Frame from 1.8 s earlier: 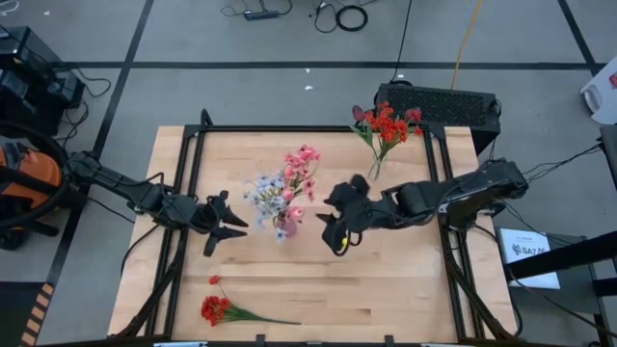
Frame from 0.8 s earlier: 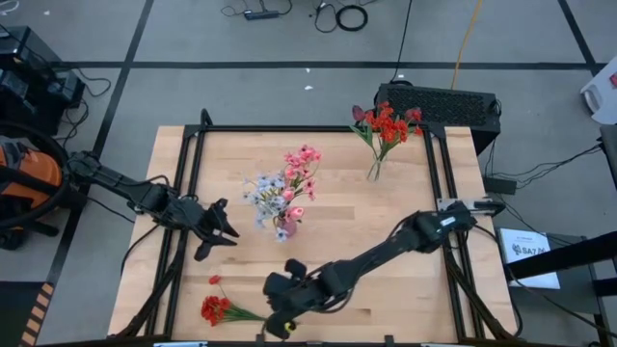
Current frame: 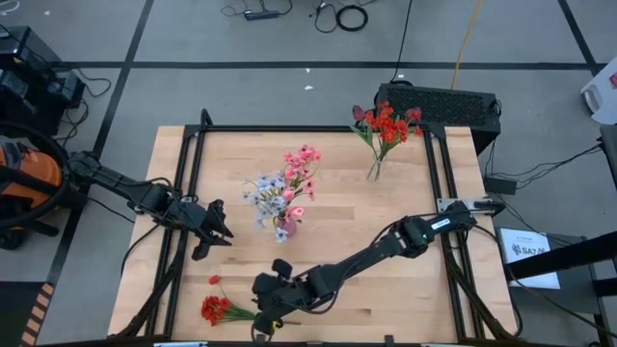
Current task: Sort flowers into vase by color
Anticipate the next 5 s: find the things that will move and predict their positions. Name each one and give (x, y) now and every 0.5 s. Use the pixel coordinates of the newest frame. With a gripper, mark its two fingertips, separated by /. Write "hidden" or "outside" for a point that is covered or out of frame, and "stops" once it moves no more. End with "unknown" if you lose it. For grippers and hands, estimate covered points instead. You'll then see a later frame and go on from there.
red flower bunch with green stem: (237, 310) (237, 310) (235, 317) (232, 313) (236, 306) (262, 296) (323, 282) (346, 276) (353, 263) (367, 240) (367, 239)
robot's left gripper: (233, 237)/(231, 245) (235, 232)/(233, 239) (236, 230)/(234, 237) (236, 229)/(235, 236) (236, 229)/(235, 236) (236, 229)/(235, 236) (236, 230)/(235, 237) (235, 231)/(234, 239) (235, 231)/(234, 239) (242, 224)/(242, 232) (244, 221)/(243, 229)
robot's right gripper: (252, 300)/(254, 293) (249, 310)/(251, 294) (250, 324)/(249, 307) (240, 324)/(240, 306) (251, 319)/(251, 304) (282, 302)/(282, 301) (330, 297)/(331, 297) (350, 304)/(350, 304) (364, 280)/(364, 280) (376, 255)/(378, 254) (377, 255)/(384, 248)

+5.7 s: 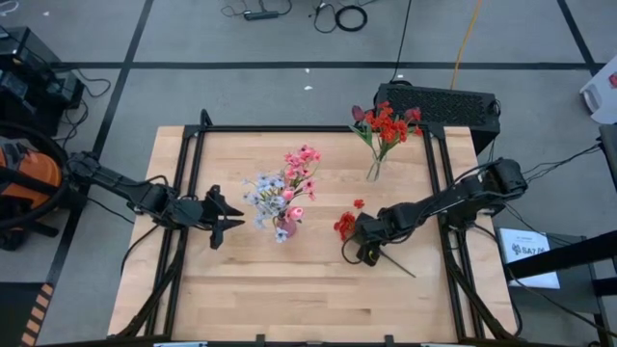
red flower bunch with green stem: (366, 238) (376, 202) (386, 166) (399, 138) (403, 138) (387, 141) (378, 146) stops
robot's right gripper: (366, 249)/(371, 239) (366, 240)/(366, 239) (383, 171)/(383, 171) (381, 140)/(381, 140) (390, 132)/(390, 132) (374, 144)/(374, 144) (366, 151)/(366, 150) (364, 153)/(370, 148) (370, 160)/(377, 153) (375, 188)/(379, 180) (397, 207)/(400, 198)

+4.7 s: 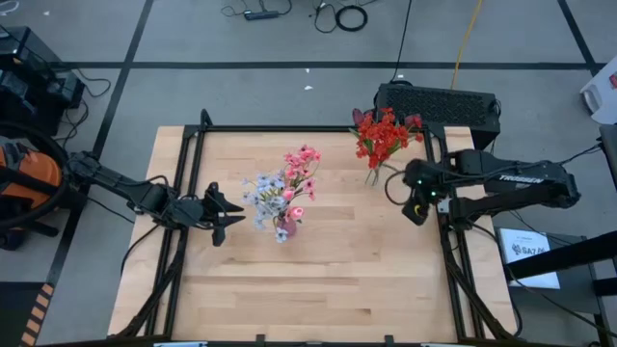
robot's right gripper: (405, 210)/(410, 203) (380, 203)/(381, 192) (370, 211)/(370, 201) (382, 214)/(381, 203) (386, 217)/(384, 206) (390, 220)/(387, 209) (389, 218)/(387, 208) stops

